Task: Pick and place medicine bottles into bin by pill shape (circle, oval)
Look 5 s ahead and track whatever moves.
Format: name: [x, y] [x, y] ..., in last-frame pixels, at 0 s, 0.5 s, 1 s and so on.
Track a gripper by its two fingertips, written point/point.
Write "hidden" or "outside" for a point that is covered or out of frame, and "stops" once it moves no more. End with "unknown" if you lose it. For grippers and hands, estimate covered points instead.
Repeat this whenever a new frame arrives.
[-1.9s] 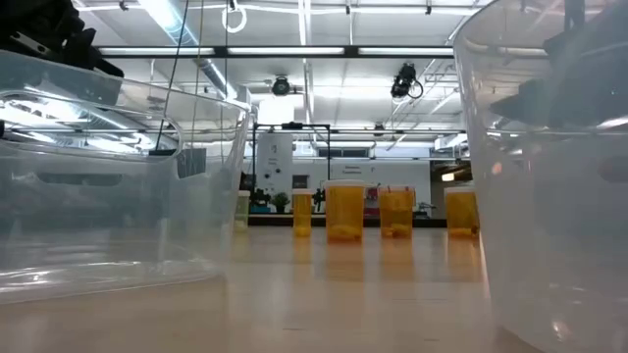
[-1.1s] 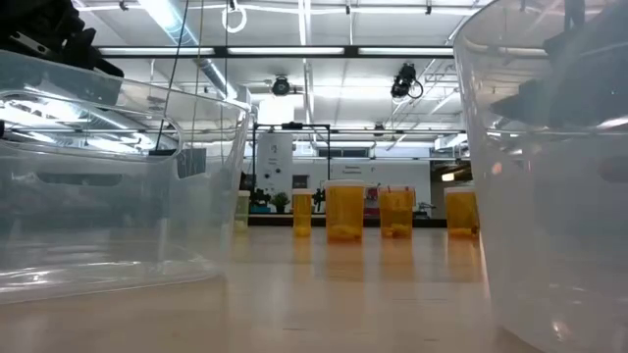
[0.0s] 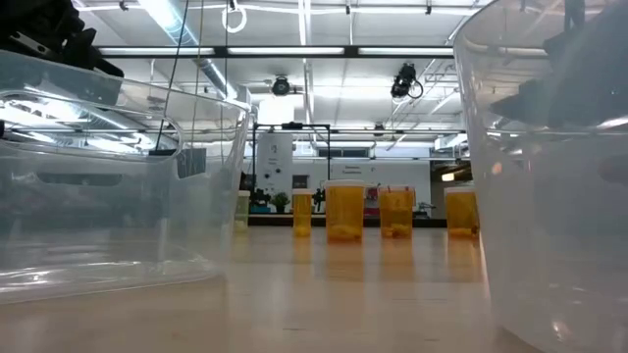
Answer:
robot's right gripper: [484, 112]/[482, 112] [484, 112]/[482, 112] [484, 112]/[482, 112] [479, 116]/[479, 117] [479, 121]/[479, 122] [478, 146]/[479, 148] [475, 149]/[476, 152] [458, 156]/[462, 164] [452, 168]/[458, 175] [450, 180]/[455, 187] [458, 206]/[460, 207]

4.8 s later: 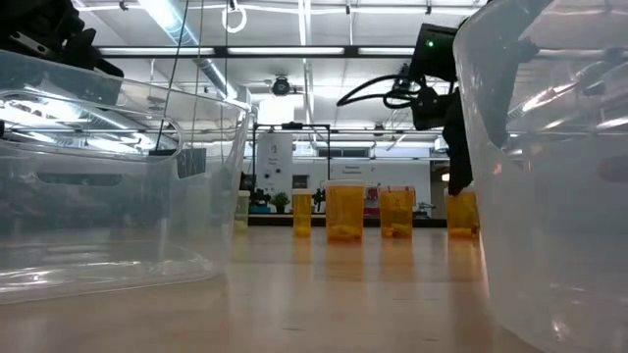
amber medicine bottle with white cap: [463, 211] [463, 207] [462, 204] [462, 197] [461, 180] [460, 162] [457, 143] [443, 115] [432, 92] [428, 87] [426, 67]
robot's right gripper: [455, 197]/[458, 201] [458, 207]/[460, 208] [460, 208]/[461, 208] [456, 188]/[457, 190] [445, 156]/[447, 162] [454, 145]/[459, 156] [455, 132]/[465, 148] [427, 85]/[439, 108] [420, 68]/[434, 95] [423, 63]/[438, 94] [405, 43]/[420, 73]

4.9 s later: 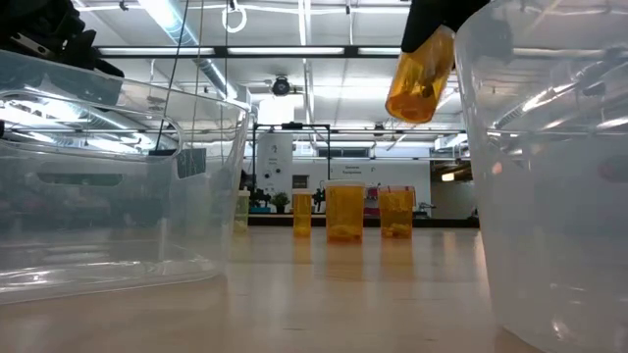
amber medicine bottle with white cap: [422, 74] [444, 41] [547, 34] hidden hidden hidden hidden hidden hidden hidden hidden
robot's right gripper: [408, 50]/[424, 81] [443, 11]/[451, 50] [531, 1]/[537, 48] outside outside outside outside outside outside outside [538, 79]/[549, 109]

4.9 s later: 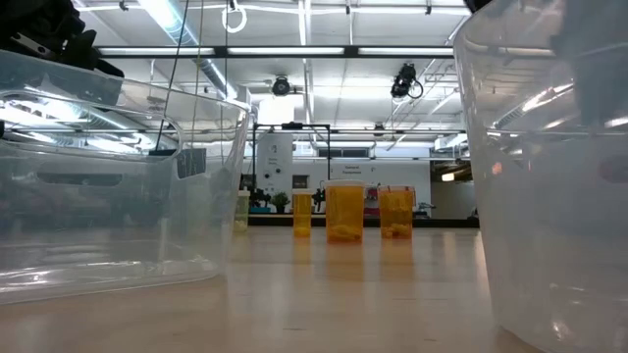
amber medicine bottle with red-marked cap: [396, 212] [396, 212] [396, 212] [396, 212] [396, 212] [396, 212] [397, 212] [400, 206] [405, 193] [418, 174] [435, 143]
robot's right gripper: [580, 95]/[589, 123] [470, 97]/[481, 115] [432, 145]/[444, 148] [404, 163]/[425, 163] [384, 164]/[405, 167] [389, 197]/[409, 195] [392, 213]/[409, 211] [397, 213]/[408, 211] [402, 197]/[413, 197] [410, 164]/[423, 170] [441, 140]/[457, 153]

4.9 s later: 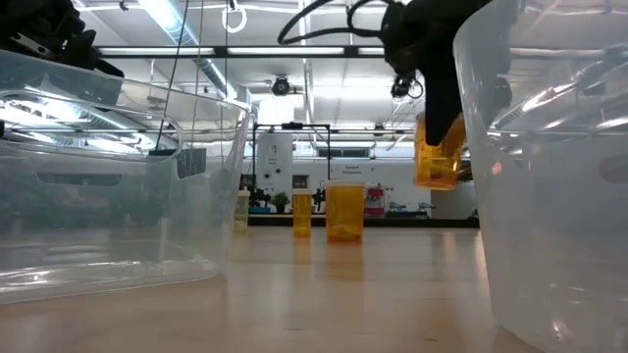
amber medicine bottle with red-marked cap: [439, 150] [420, 113] [391, 41] [366, 4] [455, 66] [545, 129] [612, 181] [597, 186] [590, 195] [585, 200] [577, 202]
robot's right gripper: [436, 144]/[451, 156] [409, 96]/[429, 125] [374, 17]/[398, 62] outside/[395, 3] outside outside [623, 193]/[617, 188] [601, 191]/[601, 188] [592, 189]/[596, 188] [592, 187]/[597, 187] [556, 119]/[570, 136]

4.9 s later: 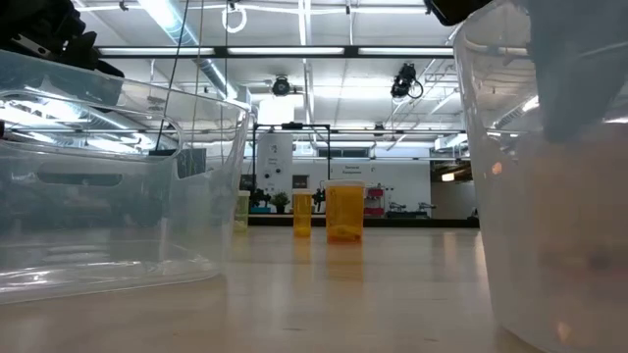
large amber medicine bottle with white cap: [344, 211] [344, 211] [344, 211] [344, 211] [344, 211] [344, 211] [345, 210] [345, 201] [346, 162] [383, 118] [438, 19]
robot's right gripper: [559, 137]/[572, 151] [530, 68]/[546, 94] [422, 107]/[444, 117] [364, 137]/[389, 138] [323, 148]/[350, 151] [322, 187]/[350, 188] [330, 203]/[353, 202] [334, 197]/[352, 197] [326, 144]/[346, 155] [369, 101]/[386, 128] outside

